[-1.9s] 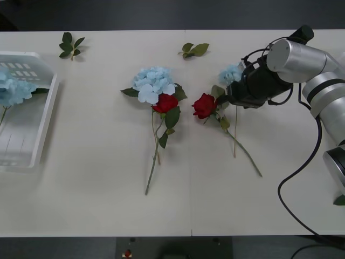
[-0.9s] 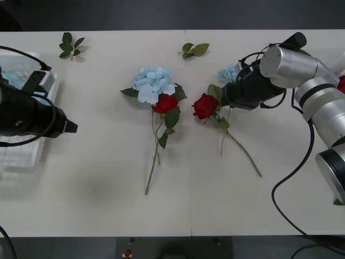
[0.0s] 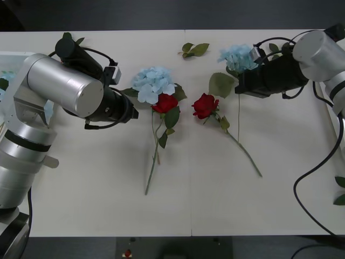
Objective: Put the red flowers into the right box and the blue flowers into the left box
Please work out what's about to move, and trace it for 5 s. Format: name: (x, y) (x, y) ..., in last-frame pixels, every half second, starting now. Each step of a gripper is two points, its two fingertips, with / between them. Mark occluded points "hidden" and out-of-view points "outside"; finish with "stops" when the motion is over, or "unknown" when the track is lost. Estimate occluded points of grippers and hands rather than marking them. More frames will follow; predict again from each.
blue hydrangea with stem: (234, 81) (239, 63) (225, 41) (208, 39) (204, 42) (205, 40) (205, 42) (200, 45) (195, 48) (188, 48) (188, 48)
blue hydrangea with stem: (155, 97) (155, 97) (155, 97) (155, 97) (156, 97) (157, 98) (138, 74) (80, 59) (22, 43) (5, 55) (3, 70)
robot's left gripper: (136, 115)/(107, 113) (152, 110)/(124, 110) (156, 118)/(130, 114) (158, 124)/(132, 118) (159, 125)/(138, 120) (148, 122)/(148, 122) (130, 101)/(130, 101) (60, 89)/(60, 89) outside outside outside
robot's right gripper: (237, 90)/(237, 90) (236, 77)/(236, 77) (219, 57)/(219, 57) (198, 55)/(198, 55) (192, 57)/(192, 57) (192, 55)/(192, 55) (192, 56)/(192, 56) (192, 56)/(192, 56) (186, 61)/(186, 61) (177, 66)/(177, 66) (177, 66)/(177, 66)

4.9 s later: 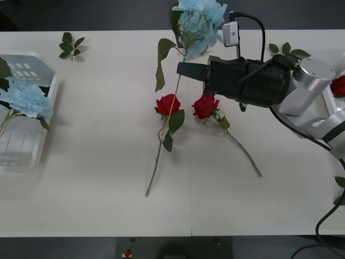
blue hydrangea with stem: (188, 48) (188, 48) (188, 48) (188, 48) (188, 48) (188, 48) (188, 48) (187, 48) (182, 47) (152, 40) (71, 19)
blue hydrangea with stem: (2, 68) (4, 76) (4, 76) hidden hidden (4, 76) (4, 76) (4, 76) (4, 76) (4, 76) hidden
robot's left gripper: outside outside (11, 87)/outside (60, 90)/(48, 77) (106, 108)/(103, 100) (166, 115)/(157, 105) (176, 117)/(171, 112) (173, 114)/(173, 114) (174, 114)/(174, 113) (143, 104)/(143, 104) (67, 80)/(66, 80)
robot's right gripper: (177, 66)/(177, 66) (177, 66)/(177, 66) (177, 66)/(177, 66) (177, 66)/(177, 66) (177, 66)/(177, 66) (177, 66)/(177, 65) (176, 65)/(176, 65) (176, 65)/(176, 65) (175, 67)/(177, 63) (175, 65)/(178, 60) (193, 95)/(199, 83)

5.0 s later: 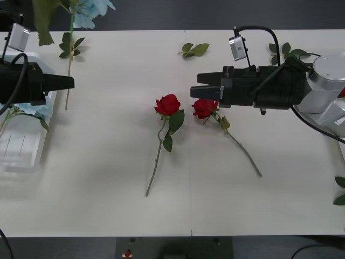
blue hydrangea with stem: (74, 19) (24, 17) (1, 19) (2, 54) (3, 72) (3, 70) stops
robot's left gripper: (71, 81)/(71, 81) outside outside outside outside outside (48, 122)/(16, 116) (114, 134)/(84, 132) (148, 128)/(118, 124) (161, 120)/(133, 117) (173, 136)/(145, 129)
robot's right gripper: (191, 91)/(197, 79) (230, 130)/(240, 116) (243, 130)/(258, 114) (223, 132)/(239, 118) (212, 131)/(229, 117) (215, 134)/(232, 121) (222, 135)/(239, 122) (220, 137)/(235, 124) (225, 136)/(233, 129) (228, 132)/(228, 132) (227, 133)/(229, 131)

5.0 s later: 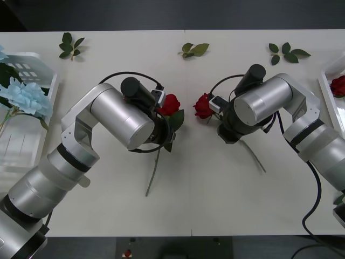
red rose with stem: (223, 124) (223, 123) (224, 121) (224, 121) (224, 121) (225, 121) (227, 118) (247, 98) (325, 57) hidden hidden
red rose with stem: (165, 131) (164, 130) (163, 130) (162, 122) (162, 103) (163, 84) (148, 58) (147, 30) stops
robot's left gripper: (173, 136)/(145, 129) (173, 146)/(148, 138) (164, 146)/(154, 143) (163, 140)/(163, 140) (162, 125)/(161, 125) (159, 108)/(159, 107) (147, 90)/(147, 90) (152, 55)/(151, 55) (152, 51)/(152, 51) stops
robot's right gripper: (226, 133)/(229, 131) (215, 140)/(234, 124) (227, 132)/(247, 116) (226, 138)/(245, 121) (230, 133)/(244, 122) (236, 132)/(239, 129) (237, 131)/(238, 130) (255, 115)/(255, 115) outside outside outside

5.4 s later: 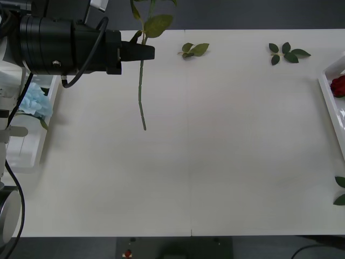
red rose with stem: (148, 27) (148, 27) (148, 27) (148, 27) (148, 27) (148, 27) (148, 27) (148, 27) (150, 28) (152, 30) (155, 32)
robot's right gripper: outside outside outside (310, 91)/(322, 84) (276, 101)/(276, 94) (226, 111)/(221, 104) (176, 115)/(178, 104) (135, 114)/(143, 106) (120, 98)/(131, 93) (124, 98)/(124, 97) (124, 96)/(124, 96)

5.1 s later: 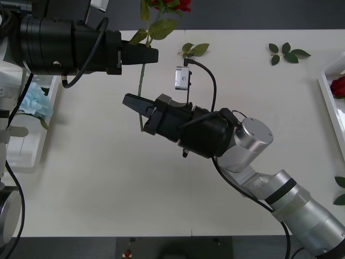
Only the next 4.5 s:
red rose with stem: (155, 32) (209, 35) (262, 39) (313, 42) (342, 44) hidden hidden hidden hidden hidden
robot's left gripper: (156, 54)/(150, 50) (157, 55)/(149, 49) (154, 69)/(145, 55) (114, 94)/(109, 65) (81, 105)/(79, 77) (77, 99)/(76, 71) stops
robot's right gripper: (124, 96)/(124, 96) (140, 99)/(141, 99) (229, 92)/(229, 92) (327, 99)/(328, 99) outside outside outside outside outside (329, 126)/outside

